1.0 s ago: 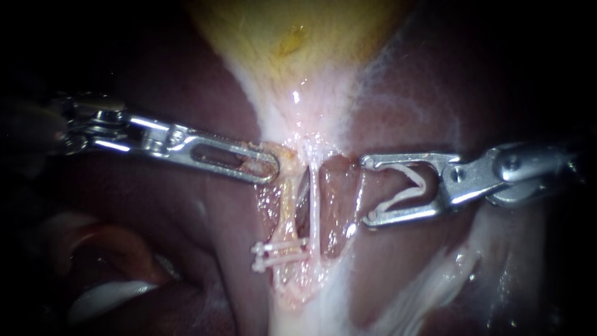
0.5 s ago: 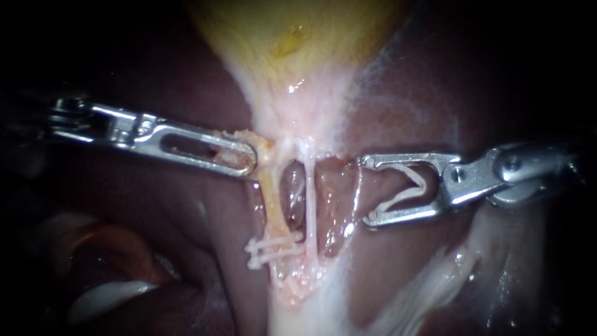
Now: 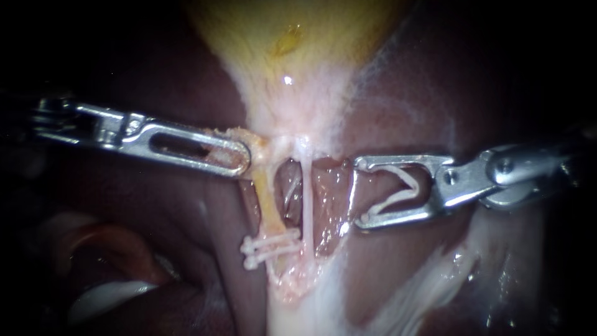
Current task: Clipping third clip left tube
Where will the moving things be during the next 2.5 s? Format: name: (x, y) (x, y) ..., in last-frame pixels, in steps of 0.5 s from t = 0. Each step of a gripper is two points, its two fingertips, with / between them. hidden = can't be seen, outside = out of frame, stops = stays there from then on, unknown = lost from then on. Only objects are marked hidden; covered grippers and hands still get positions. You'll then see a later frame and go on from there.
white surgical clip: (394, 192) (347, 206) (299, 220) (284, 219) (271, 215) (265, 202)
right gripper: (355, 163)/(357, 225) (316, 178)/(312, 237) (276, 193)/(266, 248) (254, 196)/(249, 247) (236, 197)/(235, 241) (233, 193)/(230, 214)

